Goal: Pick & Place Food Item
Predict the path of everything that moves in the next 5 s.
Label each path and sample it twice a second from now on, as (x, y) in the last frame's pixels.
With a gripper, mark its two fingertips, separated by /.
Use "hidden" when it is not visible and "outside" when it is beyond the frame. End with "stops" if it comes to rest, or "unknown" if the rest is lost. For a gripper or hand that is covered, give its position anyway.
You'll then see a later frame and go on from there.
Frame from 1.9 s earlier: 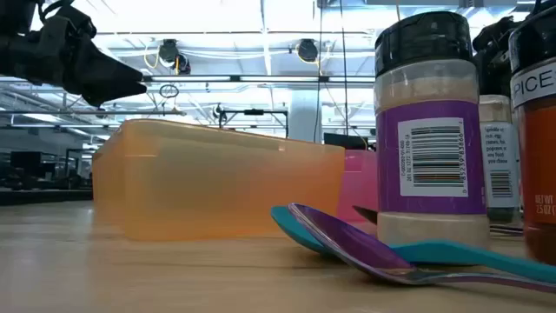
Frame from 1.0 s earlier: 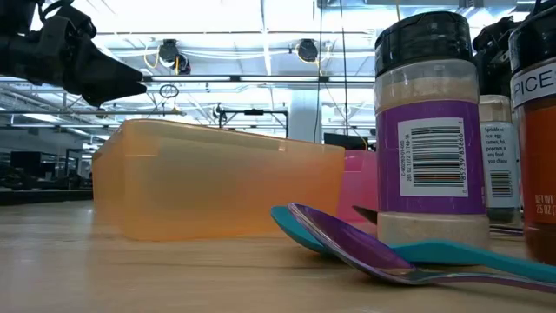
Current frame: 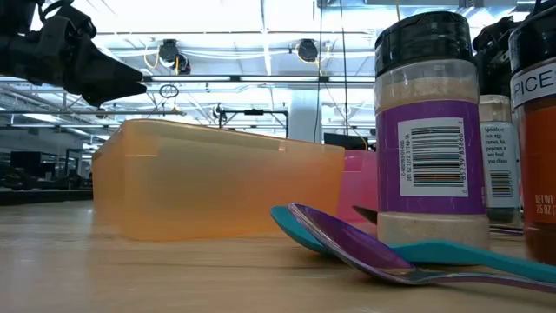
robot's right gripper: (421, 107)/(421, 107) (421, 107)/(421, 107) (421, 107)/(421, 107) (421, 81)/(421, 82) (425, 51)/(425, 53) (383, 103)/(400, 115) (409, 169)/(430, 168) (414, 189)/(432, 187) (419, 188)/(426, 187) (419, 181)/(419, 181) (401, 126)/(401, 126)

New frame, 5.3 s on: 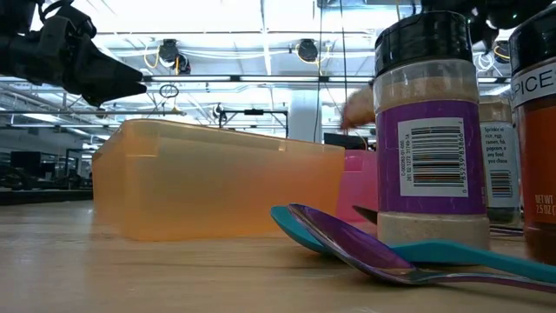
robot's left gripper: (148, 90)/(144, 78) (148, 88)/(144, 76) (151, 68)/(146, 51) (150, 58)/(146, 40) stops
robot's right gripper: (367, 82)/(367, 82) (349, 54)/(349, 54) (337, 97)/(335, 102) (362, 143)/(361, 142) (391, 161)/(405, 161) (441, 172)/(459, 169) (447, 193)/(464, 189) (453, 194)/(459, 192) (436, 170)/(437, 170) (402, 132)/(402, 132) (355, 104)/(355, 104)

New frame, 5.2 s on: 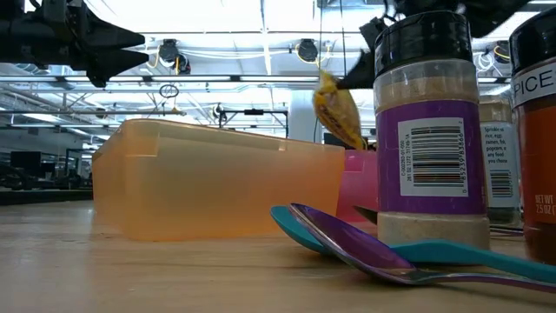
yellow snack bag: (338, 110) (305, 126) (297, 154) (306, 157) (298, 131) hidden hidden hidden hidden hidden hidden
robot's right gripper: (335, 89)/(335, 89) (301, 111)/(301, 111) (297, 145)/(297, 145) (316, 155)/(316, 155) (300, 135)/(300, 135) (317, 170)/(317, 170) (307, 159)/(307, 161) (296, 134)/(298, 142) (362, 139)/(370, 140) (384, 174)/(395, 173) (384, 187)/(396, 187)

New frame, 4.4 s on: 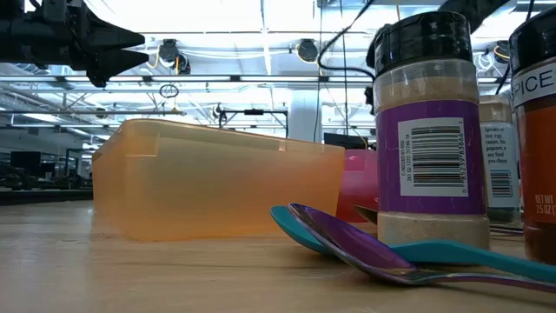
green and red snack bag: hidden hidden hidden hidden hidden (371, 139) (346, 99) (338, 72) (315, 88) (296, 125) (297, 139)
robot's right gripper: (381, 168)/(392, 166) (384, 185)/(396, 185) (387, 188)/(396, 188) (389, 186)/(390, 186) (379, 156)/(379, 156) (370, 127)/(370, 127) (345, 86)/(345, 86) (341, 67)/(341, 67) (308, 74)/(308, 74) (292, 125)/(292, 125) (298, 146)/(298, 146)

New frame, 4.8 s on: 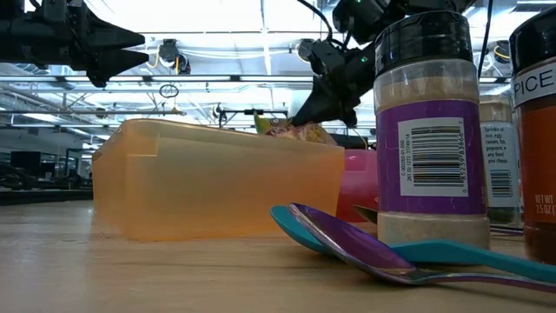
robot's right gripper: (295, 131)/(295, 131) (293, 164)/(293, 164) (291, 143)/(295, 147) (314, 103)/(320, 112) (411, 129)/(414, 134) (385, 139)/(394, 142) (396, 177)/(408, 174) (383, 181)/(393, 185) (384, 166)/(393, 164) (407, 189)/(416, 186) (392, 190)/(399, 195)

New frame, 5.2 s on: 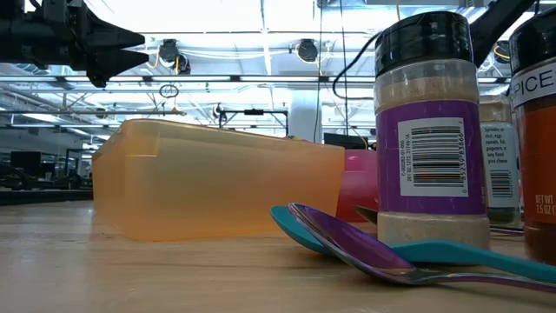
blue multicolored snack bag: hidden hidden hidden hidden hidden (372, 103) (357, 99) (341, 118) (341, 151) (343, 158) (344, 163)
robot's right gripper: (388, 179)/(395, 185) (365, 146)/(370, 149) (368, 183)/(374, 182) (377, 192)/(381, 190) (374, 171)/(375, 171) (368, 112)/(368, 112) (361, 82)/(361, 82) (338, 114)/(338, 114) (355, 140)/(355, 140) (353, 165)/(355, 166) (333, 130)/(343, 139)

